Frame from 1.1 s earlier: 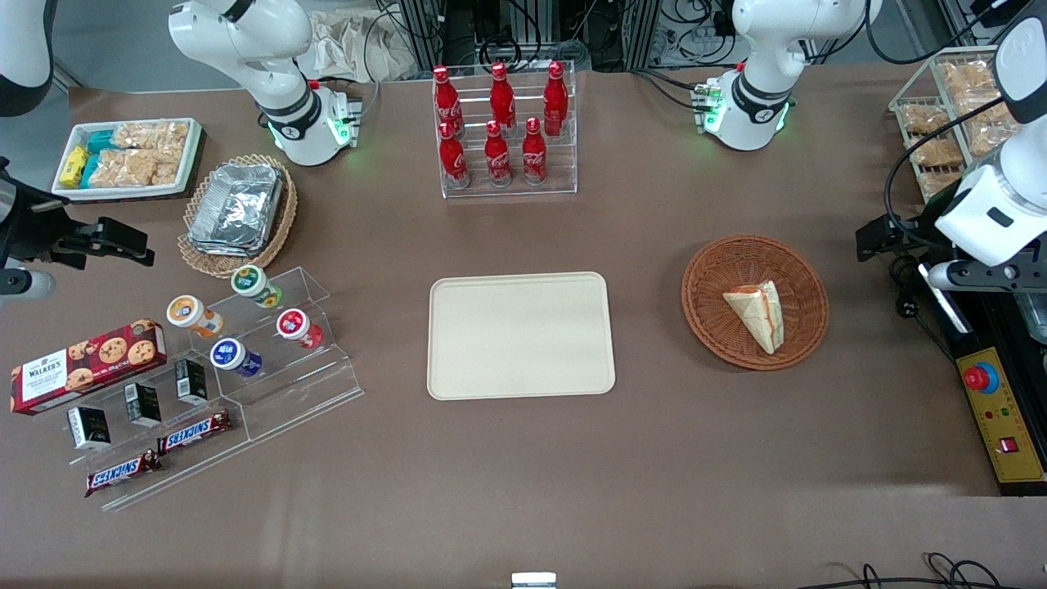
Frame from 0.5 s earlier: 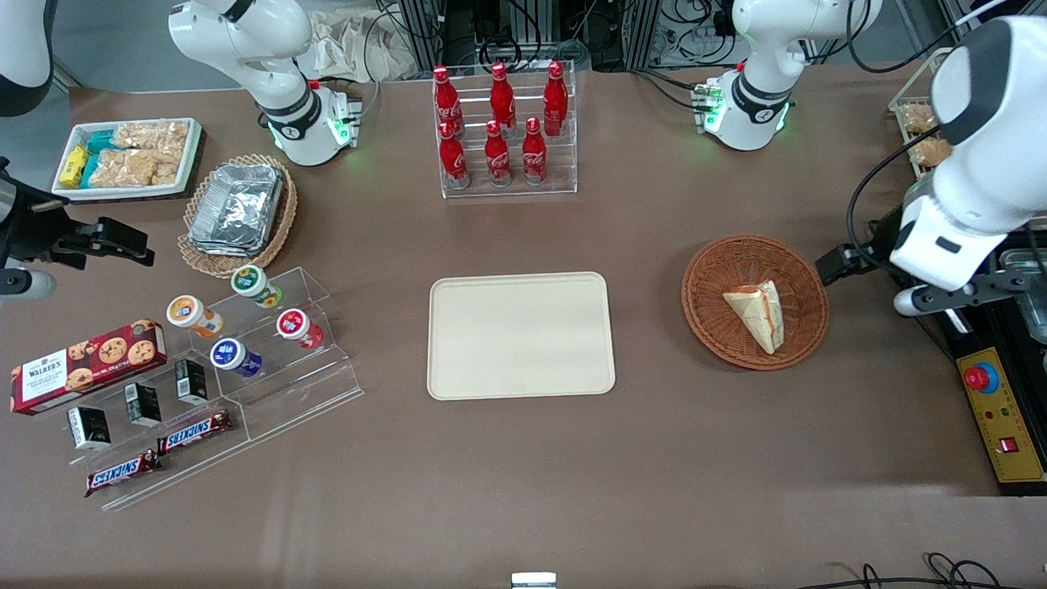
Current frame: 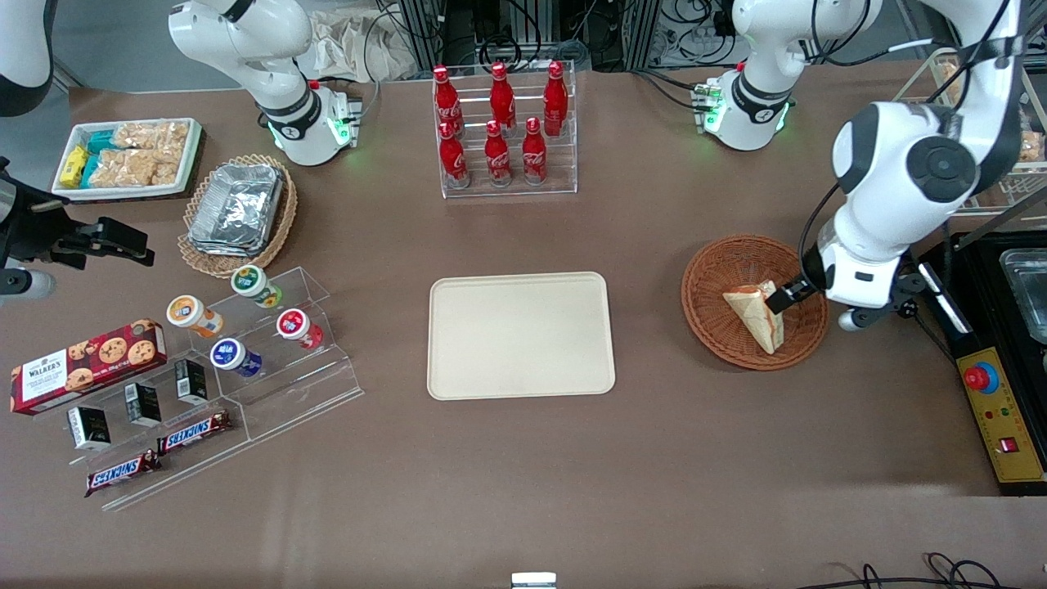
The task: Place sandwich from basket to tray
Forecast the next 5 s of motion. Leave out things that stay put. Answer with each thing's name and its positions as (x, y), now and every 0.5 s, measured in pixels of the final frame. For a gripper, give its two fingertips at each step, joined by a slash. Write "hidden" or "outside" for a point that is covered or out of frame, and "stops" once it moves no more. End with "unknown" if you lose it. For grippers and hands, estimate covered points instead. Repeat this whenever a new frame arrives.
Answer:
triangular sandwich: (757, 314) (757, 314) (757, 314) (757, 314) (770, 317) (799, 296) (753, 289) (659, 309) (605, 319) (589, 332) (590, 341)
gripper: (773, 312)/(812, 286) (757, 308)/(793, 284) (747, 311)/(782, 288) (741, 316)/(770, 298) (763, 313)/(777, 304) (799, 287)/(810, 281) (763, 264)/(778, 260) (642, 287)/(656, 285) (596, 298)/(608, 297) (583, 318)/(594, 318) (575, 333)/(604, 332)

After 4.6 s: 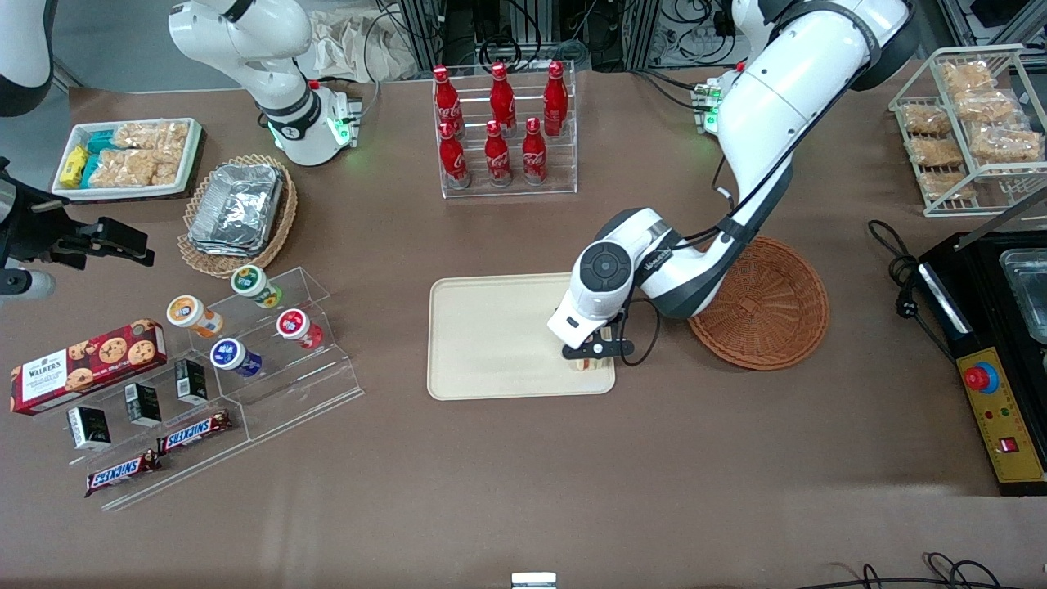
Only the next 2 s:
gripper: (582, 325)/(593, 324) (571, 336)/(610, 334) (626, 344)/(679, 330) (720, 298)/(780, 281) (842, 264)/(907, 258)

